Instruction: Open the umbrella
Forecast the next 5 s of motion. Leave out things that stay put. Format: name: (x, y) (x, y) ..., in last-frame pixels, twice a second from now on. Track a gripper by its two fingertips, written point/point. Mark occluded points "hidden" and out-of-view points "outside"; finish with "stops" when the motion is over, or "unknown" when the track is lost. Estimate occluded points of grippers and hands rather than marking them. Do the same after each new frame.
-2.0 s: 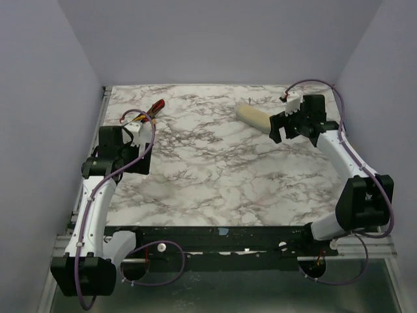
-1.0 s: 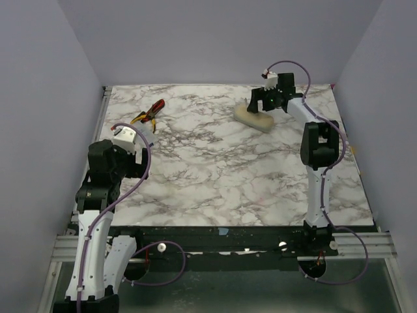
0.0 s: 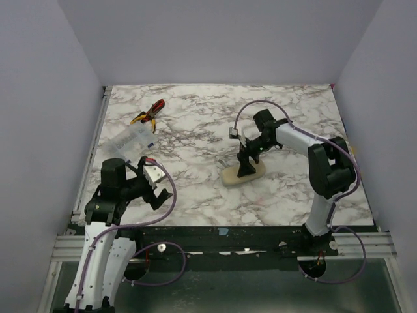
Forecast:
beige zippered umbrella case: (243, 173) (243, 173) (242, 173) (239, 175) (239, 175) (240, 182) (241, 191) (245, 192) stops
robot's left gripper: (160, 171)/(173, 193) (177, 177)/(181, 199) (180, 175)/(183, 197) (187, 182)/(188, 201) (200, 190)/(198, 204) (205, 194)/(203, 203) (220, 200)/(218, 206) (222, 202)/(221, 208) (230, 195)/(229, 202) (231, 198)/(229, 204) (228, 204)/(227, 207)
robot's right gripper: (238, 175)/(239, 160) (248, 161)/(258, 147) (250, 170)/(259, 160) (245, 167)/(245, 149) (249, 178)/(238, 158) (249, 183)/(239, 171) (249, 191)/(241, 181) (251, 195)/(243, 185) stops

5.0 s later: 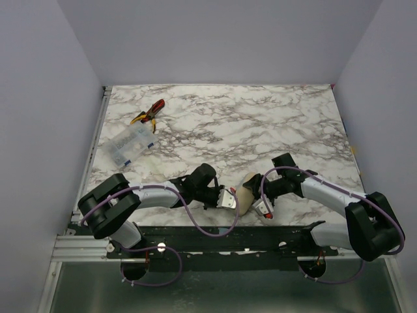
robot's left gripper: (228, 204)/(227, 207) (229, 203)/(229, 206) (228, 203)/(228, 205) (228, 200)/(228, 206) (228, 199)/(228, 202) (228, 196)/(227, 204) (229, 190)/(229, 193) (229, 189)/(229, 194) (222, 195)/(222, 199) (223, 195)/(223, 200) (225, 196)/(225, 196)

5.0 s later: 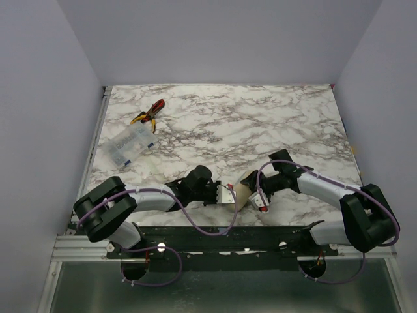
beige zippered umbrella case: (244, 191) (242, 190) (243, 185) (246, 183) (247, 184) (247, 186) (245, 183) (240, 171) (246, 175) (251, 180) (251, 181)
robot's left gripper: (225, 196)/(225, 196) (221, 199)/(221, 199) (224, 199)/(224, 199) (221, 184)/(221, 184) (222, 182)/(222, 182) (221, 185)/(221, 185) (228, 188)/(228, 188) (234, 190)/(234, 190) (231, 191)/(231, 191) (224, 189)/(224, 189) (225, 189)/(225, 189)
robot's right gripper: (248, 193)/(241, 182) (247, 191)/(241, 180) (248, 189)/(246, 177) (244, 182)/(245, 164) (232, 180)/(238, 175) (232, 181)/(238, 179) (230, 173)/(237, 174) (233, 158)/(242, 160) (247, 153)/(261, 157) (260, 168)/(268, 150) (261, 190)/(255, 167)

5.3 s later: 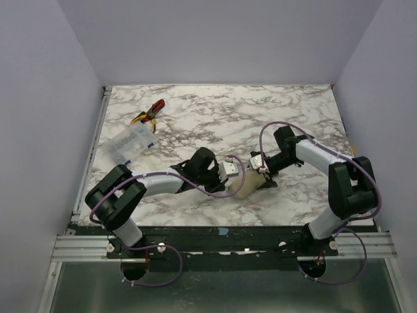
beige zippered umbrella case: (251, 181) (249, 181) (247, 184) (246, 183) (247, 182) (248, 181) (249, 182) (250, 184) (249, 180) (249, 174) (249, 169)
robot's left gripper: (225, 189)/(225, 189) (225, 189)/(225, 190) (224, 192)/(225, 192) (225, 198)/(225, 198) (231, 192)/(232, 192) (227, 179)/(227, 179) (229, 182)/(229, 182) (230, 187)/(230, 188) (234, 192)/(234, 192) (242, 191)/(242, 192) (227, 172)/(234, 190)
robot's right gripper: (257, 189)/(248, 168) (254, 186)/(250, 171) (254, 188)/(252, 175) (252, 186)/(251, 174) (249, 185)/(252, 172) (246, 176)/(252, 164) (242, 172)/(247, 170) (243, 173)/(243, 173) (243, 172)/(243, 172) (243, 166)/(243, 166) (244, 159)/(246, 158)

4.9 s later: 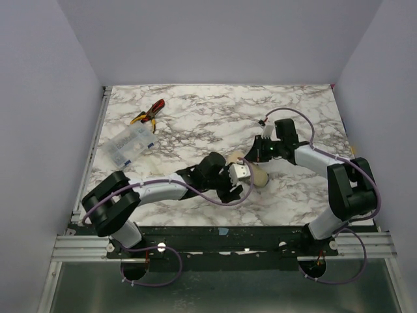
beige zippered umbrella case: (249, 169) (248, 170) (248, 177) (248, 174) (248, 174) (247, 178) (256, 164) (269, 145) (270, 144) (279, 139) (289, 131)
lavender folding umbrella: hidden (250, 168) (250, 170) (251, 169) (251, 169) (251, 170) (262, 157) (272, 139) (256, 145) (255, 146) (264, 128)
robot's left gripper: (236, 184)/(240, 198) (211, 159)/(221, 176) (205, 158)/(217, 173) (203, 157)/(215, 173) (199, 160)/(210, 178) (197, 162)/(208, 179) (196, 161)/(207, 179) (191, 161)/(204, 179) (181, 159)/(196, 177) (177, 160)/(193, 177) (179, 156)/(193, 174)
robot's right gripper: (244, 160)/(245, 160) (242, 162)/(246, 159) (236, 183)/(239, 177) (242, 193)/(243, 181) (242, 158)/(247, 150) (243, 178)/(250, 165) (257, 159)/(258, 158) (275, 127)/(279, 125) (243, 139)/(247, 137) (248, 147)/(253, 146) (266, 140)/(270, 139)

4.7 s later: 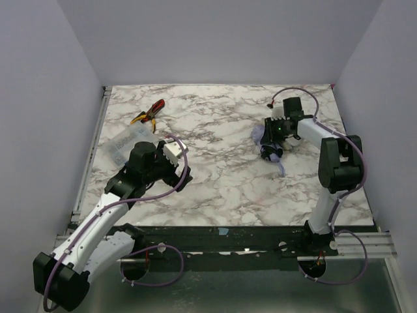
lavender folding umbrella: (267, 143) (262, 119) (245, 106) (231, 104) (228, 105) (227, 106) (227, 103) (219, 102) (217, 99) (218, 97) (219, 94)
robot's left gripper: (176, 160)/(192, 177) (182, 150)/(196, 170) (200, 137)/(213, 150) (219, 138)/(229, 146) (221, 129)/(228, 133) (225, 150)/(225, 151) (209, 147)/(217, 160) (210, 126)/(220, 136) (221, 133)/(226, 138) (222, 155)/(225, 159) (221, 173)/(223, 178)
robot's right gripper: (262, 143)/(267, 142) (259, 131)/(263, 131) (245, 92)/(248, 96) (226, 100)/(229, 105) (227, 99)/(230, 103) (227, 92)/(230, 96) (226, 82)/(229, 84) (217, 81)/(219, 82) (216, 66)/(218, 66) (215, 56)/(218, 56) (219, 41)/(222, 42)

